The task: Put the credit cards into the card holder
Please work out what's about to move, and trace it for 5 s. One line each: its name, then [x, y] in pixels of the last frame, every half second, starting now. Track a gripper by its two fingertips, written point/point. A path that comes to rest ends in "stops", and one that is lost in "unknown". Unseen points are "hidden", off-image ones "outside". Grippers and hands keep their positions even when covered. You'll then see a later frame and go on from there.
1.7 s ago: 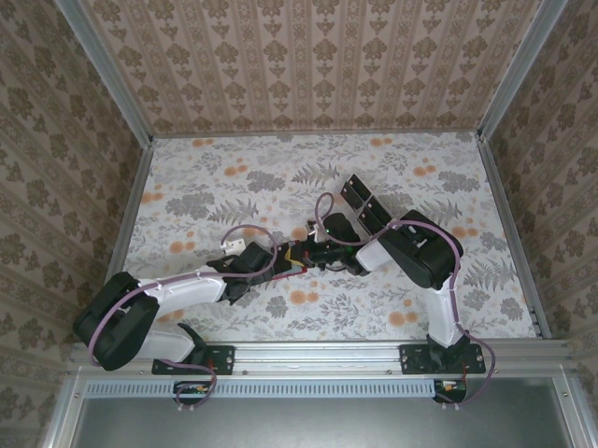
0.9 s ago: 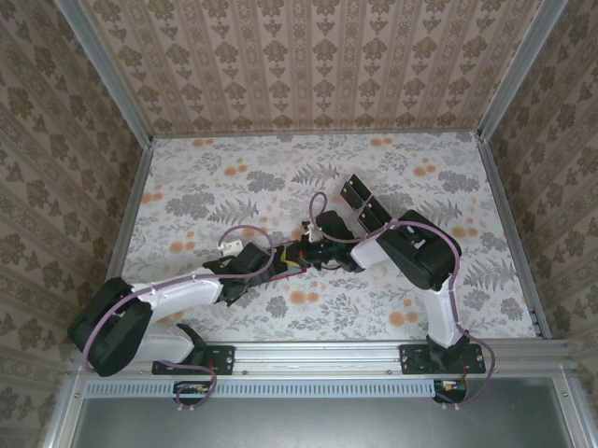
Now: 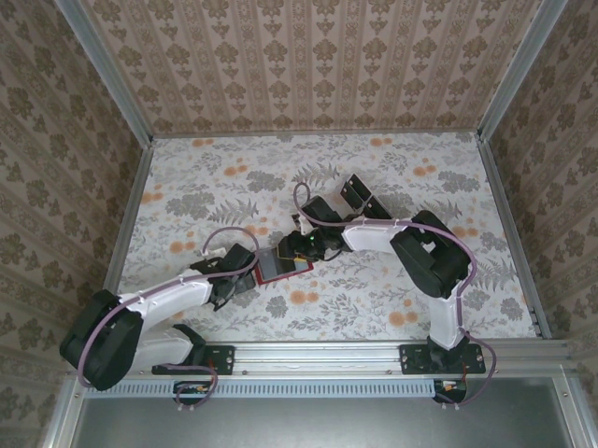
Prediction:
black credit card: [285, 259] [282, 261] [280, 262] [280, 263] [278, 264] [275, 265] stops
robot's right gripper: [280, 255]/[292, 257] [284, 256]/[296, 257] [276, 261]/[288, 261] [283, 252]/[291, 251] [287, 254]/[291, 253] [281, 257]/[285, 256] [275, 262]/[279, 261] [278, 261]/[289, 260] [284, 258]/[290, 258] [287, 258]/[287, 258] [283, 266]/[284, 266]

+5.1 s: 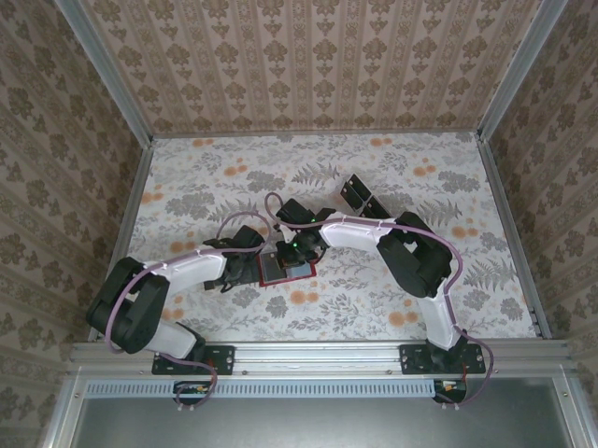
robot's left gripper: [216, 280]/[248, 275] [216, 279]/[248, 274] [216, 279]/[248, 274] [216, 279]/[248, 274] [217, 279]/[249, 274] [217, 279]/[249, 274] [218, 258]/[249, 248] [220, 260]/[251, 249] [238, 256]/[267, 247] [244, 256]/[274, 249] [244, 256]/[274, 249]
robot's right gripper: [282, 266]/[282, 266] [279, 266]/[279, 266] [286, 263]/[287, 263] [288, 267]/[289, 266] [286, 267]/[287, 267] [286, 268]/[286, 268] [292, 250]/[311, 245] [305, 254]/[317, 249] [315, 254]/[316, 253] [310, 255]/[325, 248] [320, 252]/[323, 250]

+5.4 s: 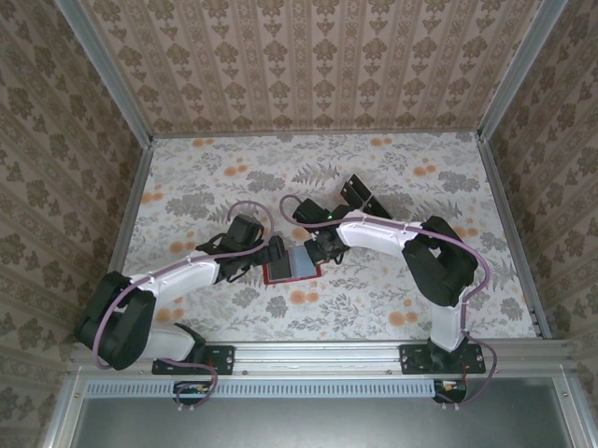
red card holder: [292, 264] [292, 264] [293, 264] [301, 261] [308, 258] [314, 256] stops
robot's left gripper: [248, 254]/[277, 247] [259, 253]/[288, 246] [262, 253]/[290, 246] [273, 244]/[299, 237] [297, 245]/[322, 239] [303, 243]/[329, 238] [314, 247]/[340, 245] [312, 244]/[338, 242] [260, 242]/[291, 238] [272, 259]/[302, 258] [281, 263]/[311, 265]
robot's right gripper: [323, 254]/[324, 254] [324, 258]/[325, 258] [321, 258]/[322, 258] [319, 257]/[319, 257] [328, 255]/[328, 255] [330, 253]/[331, 253] [335, 252]/[335, 252] stops

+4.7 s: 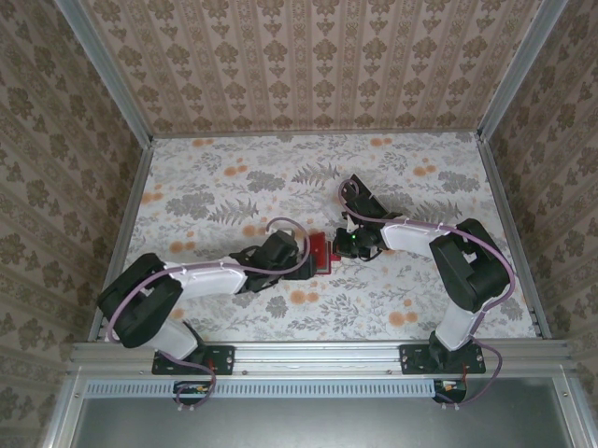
robot's left gripper: [280, 263]/[310, 263] [280, 264]/[311, 266] [280, 263]/[311, 266] [280, 263]/[311, 266] [280, 263]/[311, 266] [280, 263]/[311, 266] [280, 263]/[311, 266] [280, 263]/[311, 265] [268, 263]/[299, 263] [266, 260]/[297, 259] [269, 253]/[300, 256]
robot's right gripper: [335, 251]/[336, 251] [333, 246]/[338, 247] [331, 245]/[342, 247] [326, 246]/[335, 246] [334, 252]/[336, 252] [334, 250]/[335, 250] [324, 246]/[324, 246] [318, 253]/[319, 253] stops

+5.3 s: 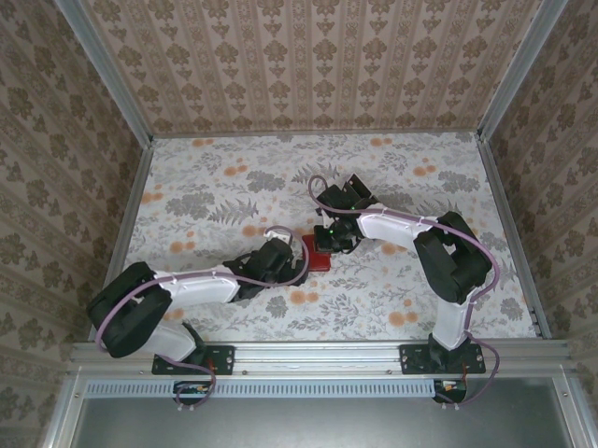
robot's left gripper: [271, 258]/[302, 265] [275, 259]/[305, 267] [275, 259]/[305, 266] [275, 259]/[306, 266] [275, 258]/[305, 266] [275, 258]/[306, 266] [275, 258]/[306, 266] [276, 258]/[306, 266] [276, 258]/[306, 266] [276, 258]/[306, 266] [265, 242]/[296, 242]

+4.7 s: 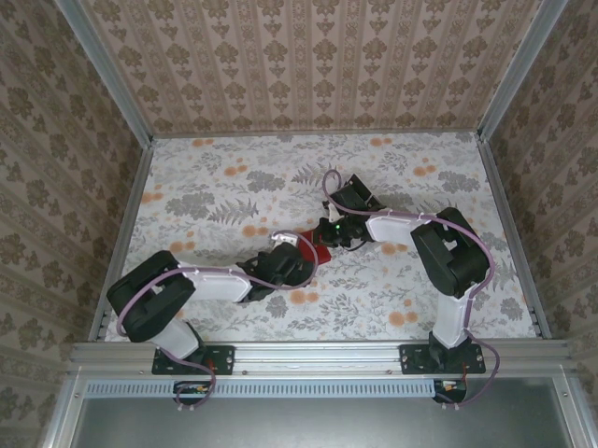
robot's left gripper: [276, 258]/[306, 265] [263, 231]/[294, 229] [270, 240]/[300, 240] [269, 242]/[299, 243] [269, 242]/[300, 243] [269, 242]/[299, 243] [269, 242]/[299, 243] [269, 242]/[299, 243] [269, 242]/[299, 243] [250, 221]/[282, 218] [162, 195]/[199, 186]
robot's right gripper: [315, 241]/[315, 241] [315, 241]/[315, 241] [314, 241]/[315, 241] [315, 240]/[316, 240] [315, 238]/[316, 239] [314, 243]/[315, 243] [314, 244]/[315, 244] [314, 244]/[315, 245] [313, 243]/[316, 244] [295, 208]/[315, 214] [392, 150]/[422, 164]

